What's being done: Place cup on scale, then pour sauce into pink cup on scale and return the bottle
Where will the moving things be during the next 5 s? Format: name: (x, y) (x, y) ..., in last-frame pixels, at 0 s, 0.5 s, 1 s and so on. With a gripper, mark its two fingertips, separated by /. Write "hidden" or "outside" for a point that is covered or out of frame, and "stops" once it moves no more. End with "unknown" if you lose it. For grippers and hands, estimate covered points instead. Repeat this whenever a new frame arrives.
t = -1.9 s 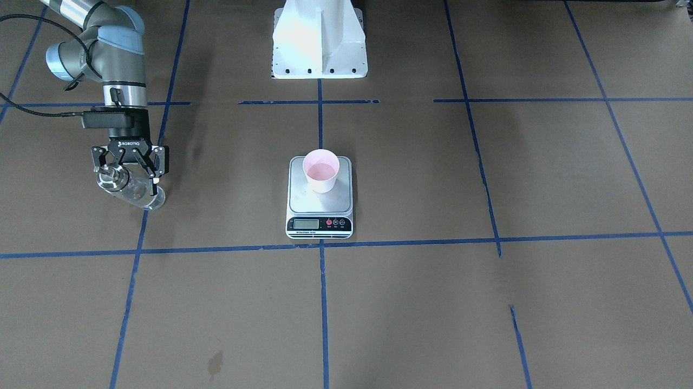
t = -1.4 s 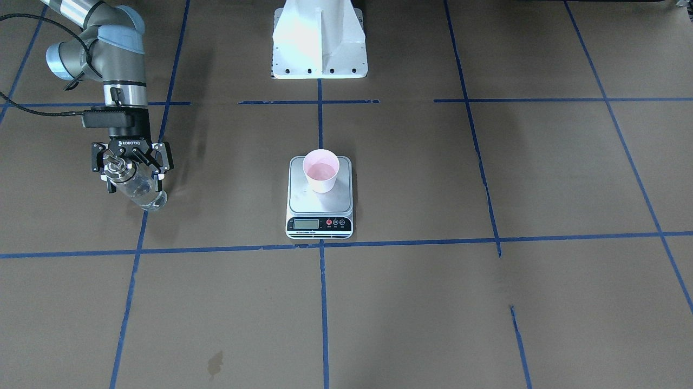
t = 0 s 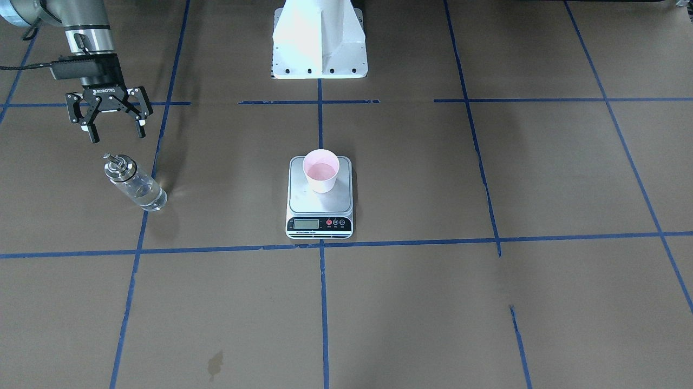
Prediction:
robot's right gripper: (142, 140)/(99, 145) (136, 112)/(92, 116) (93, 106)/(45, 112) (14, 119)/outside outside outside outside outside outside outside outside

